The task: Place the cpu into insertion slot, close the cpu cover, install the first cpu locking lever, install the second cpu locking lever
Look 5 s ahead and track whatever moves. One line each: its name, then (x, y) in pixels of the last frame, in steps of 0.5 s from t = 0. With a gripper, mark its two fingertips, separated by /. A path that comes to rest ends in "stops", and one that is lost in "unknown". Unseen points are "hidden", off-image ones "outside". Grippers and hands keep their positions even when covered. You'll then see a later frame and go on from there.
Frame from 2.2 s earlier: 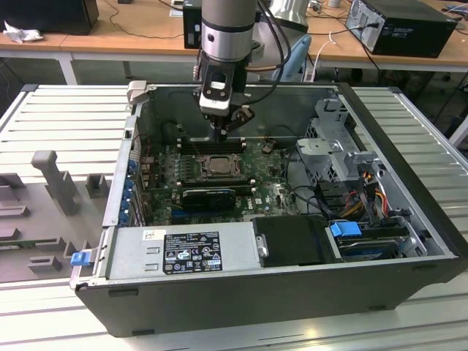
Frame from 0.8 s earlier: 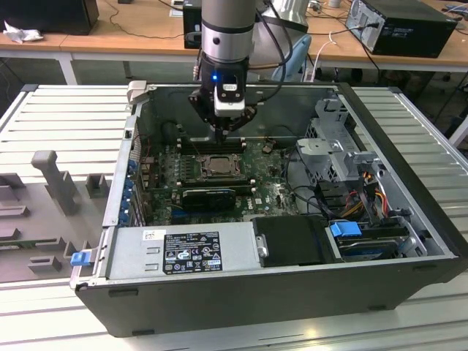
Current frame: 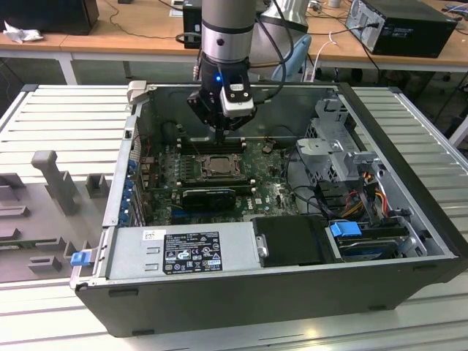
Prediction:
gripper: (220, 143)/(220, 143) (220, 143)/(219, 143) (220, 143)/(219, 143) (220, 143)/(219, 143) (220, 143)/(219, 143) (220, 143)/(220, 143) (209, 144)/(208, 144) (198, 144)/(198, 144) (187, 145)/(187, 145) (180, 145)/(180, 145) (179, 143)/(179, 143)

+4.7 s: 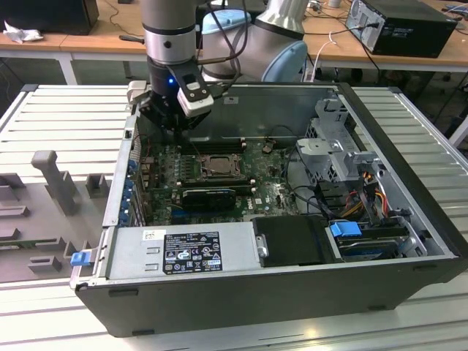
first metal CPU locking lever: (194, 146) (195, 145) (196, 145) (197, 145) (198, 144) (200, 143) (211, 147) (216, 148) stops
gripper: (179, 144)/(179, 144) (179, 143)/(179, 143) (181, 141)/(181, 141) (186, 141)/(185, 141) (192, 141)/(191, 141) (196, 142)/(196, 142) (201, 142)/(201, 142) (208, 142)/(208, 142) (209, 141)/(208, 141) (209, 141)/(209, 141) (214, 140)/(214, 140)

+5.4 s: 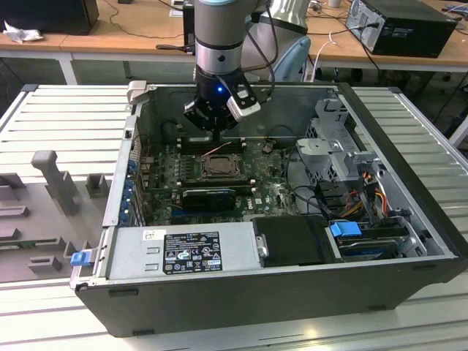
gripper: (216, 143)/(215, 143) (218, 145)/(218, 145) (220, 145)/(220, 145) (221, 145)/(221, 145) (223, 146)/(223, 146) (225, 147)/(225, 147) (225, 148)/(225, 148) stops

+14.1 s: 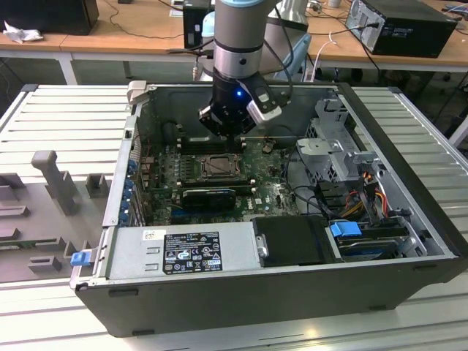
gripper: (229, 149)/(229, 149) (230, 156)/(230, 156) (230, 160)/(230, 160) (230, 162)/(230, 162) (230, 163)/(230, 163) (230, 166)/(230, 166) (229, 170)/(228, 170) (221, 171)/(220, 171) (218, 173)/(218, 173) (215, 172)/(214, 172) (212, 174)/(212, 174)

